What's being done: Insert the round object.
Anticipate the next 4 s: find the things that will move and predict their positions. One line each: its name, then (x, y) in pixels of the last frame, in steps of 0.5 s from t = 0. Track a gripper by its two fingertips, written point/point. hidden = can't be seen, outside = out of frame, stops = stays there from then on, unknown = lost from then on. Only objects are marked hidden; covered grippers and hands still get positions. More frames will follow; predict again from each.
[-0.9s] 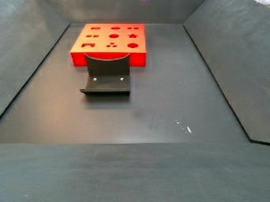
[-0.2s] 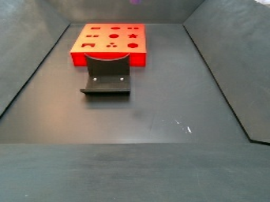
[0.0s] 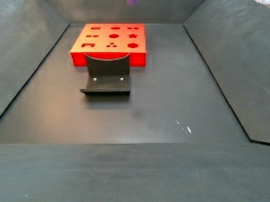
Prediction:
purple cylindrical peg: (132, 3) (125, 6) (119, 8) (111, 11) (105, 13) (108, 15) (111, 17) (114, 19) (115, 22)
robot gripper: outside outside outside outside outside outside outside (106, 3)/(120, 2) (108, 12)/(121, 11)

